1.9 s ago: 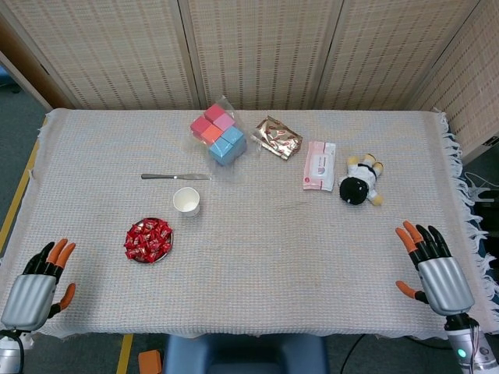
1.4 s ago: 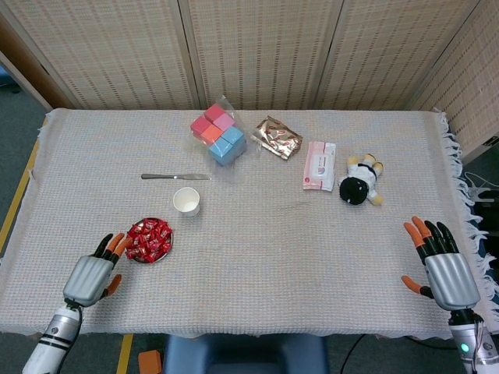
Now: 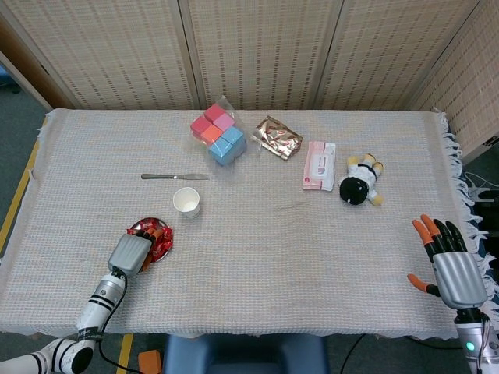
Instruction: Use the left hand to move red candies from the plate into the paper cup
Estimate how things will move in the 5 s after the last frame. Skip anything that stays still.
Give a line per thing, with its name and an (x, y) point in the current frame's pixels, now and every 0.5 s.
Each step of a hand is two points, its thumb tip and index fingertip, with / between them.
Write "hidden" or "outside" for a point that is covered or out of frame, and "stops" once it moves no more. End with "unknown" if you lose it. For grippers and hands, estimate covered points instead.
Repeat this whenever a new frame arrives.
red wrapped candy: (162, 249) (176, 270) stops
red wrapped candy: (157, 253) (158, 252) (162, 257) (166, 259) stops
red wrapped candy: hidden hidden hidden (161, 219) (177, 207) hidden (187, 205) stops
left robot hand: (150, 256)/(162, 231) (151, 254)/(154, 242) (151, 247)/(153, 237) (160, 228)/(161, 219) (179, 207)/(181, 197) (191, 203)/(198, 184) (182, 218)/(193, 191) (146, 253)/(158, 221) (137, 259)/(146, 236) (138, 258)/(143, 245) (142, 257)/(145, 247)

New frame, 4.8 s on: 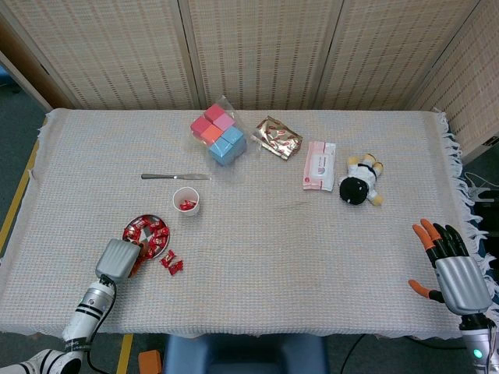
red wrapped candy: (141, 256) (143, 255) (166, 227) (190, 204) (193, 198) (190, 199) (192, 198) (195, 200) (192, 199) (189, 199) hidden
left robot hand: (141, 259)/(144, 249) (144, 256)/(146, 245) (167, 228)/(170, 216) (190, 205)/(193, 193) (194, 198)/(198, 186) (191, 200)/(194, 187) (192, 199)/(196, 186) (193, 199)/(199, 186) (191, 199)/(198, 186) (193, 203)/(202, 187) (195, 209)/(208, 187)
right robot hand: (409, 281)/(413, 226) (409, 281)/(412, 226) (410, 278)/(414, 223) (415, 275)/(421, 219) (419, 273)/(426, 217) stops

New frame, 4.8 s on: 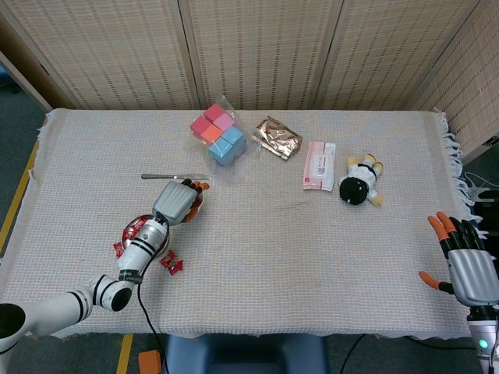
round metal plate: (146, 237) (146, 237) (146, 237) (146, 237) (146, 237) (144, 238) (141, 240) (141, 240) (143, 238) (150, 227) (150, 227)
red wrapped candy: hidden hidden hidden (129, 266) (129, 266) (129, 266) hidden hidden (125, 266) (141, 261) (144, 260)
left robot hand: (196, 208)/(208, 187) (194, 212)/(208, 186) (163, 245)/(177, 216) (133, 269)/(143, 243) (129, 271)/(136, 249) (132, 268)/(137, 249) (132, 268)/(138, 253) (124, 270)/(130, 253) (123, 273)/(131, 246) (139, 269)/(148, 241) (141, 269)/(148, 251)
right robot hand: (420, 273)/(429, 217) (419, 273)/(426, 218) (415, 277)/(421, 221) (409, 281)/(412, 225) stops

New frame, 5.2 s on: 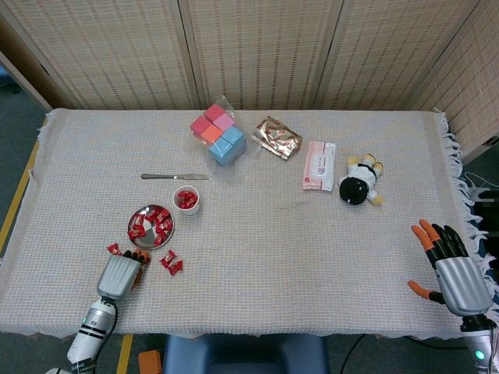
red wrapped candy: (144, 259) (143, 266) (150, 247) (184, 214) (192, 197) (190, 198) stops
left robot hand: (141, 270)/(147, 255) (143, 270)/(147, 258) (152, 249)/(156, 237) (187, 214)/(190, 201) (195, 197)/(198, 184) (185, 200)/(193, 184) (189, 260)/(203, 240) (185, 272)/(199, 252) (176, 270)/(186, 252) (168, 264)/(174, 252) (163, 266)/(168, 253)
right robot hand: (409, 282)/(412, 227) (410, 282)/(414, 226) (409, 281)/(413, 226) (412, 278)/(418, 222) (416, 276)/(423, 220) (415, 278)/(421, 222) (407, 284)/(410, 227) stops

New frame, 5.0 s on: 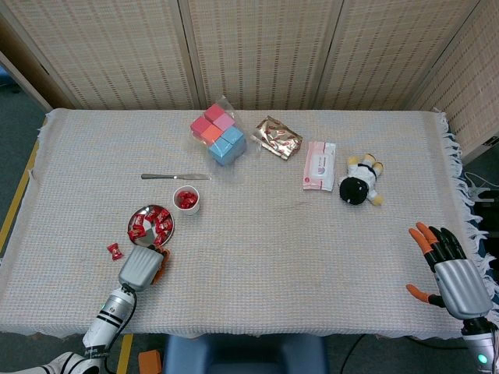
left robot hand: (163, 266)/(168, 253) (164, 261)/(169, 249) (177, 239)/(185, 227) (192, 213)/(200, 202) (195, 197)/(203, 182) (191, 205)/(200, 187) (165, 242)/(173, 225) (156, 260)/(164, 242) (157, 257)/(164, 239) (153, 257)/(160, 242) (154, 255)/(158, 242)
right robot hand: (407, 286)/(409, 230) (407, 285)/(410, 229) (409, 284)/(412, 228) (412, 278)/(418, 222) (413, 276)/(420, 220) (413, 277)/(419, 221) (409, 282)/(413, 226) (406, 286)/(407, 230) stops

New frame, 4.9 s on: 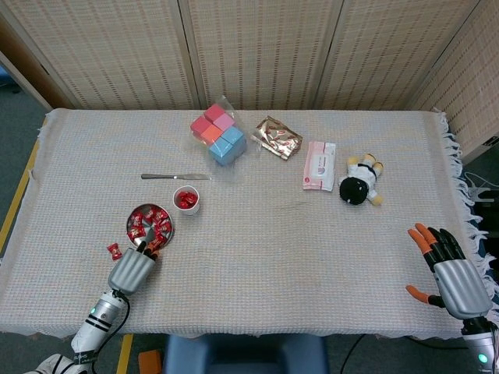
left robot hand: (154, 256)/(158, 242) (154, 255)/(158, 241) (154, 252)/(158, 240) (164, 222)/(169, 210) (195, 198)/(200, 185) (188, 206)/(192, 190) (144, 244)/(150, 222) (124, 262)/(131, 239) (121, 259)/(127, 242) (126, 251)/(131, 238) (157, 224)/(162, 212)

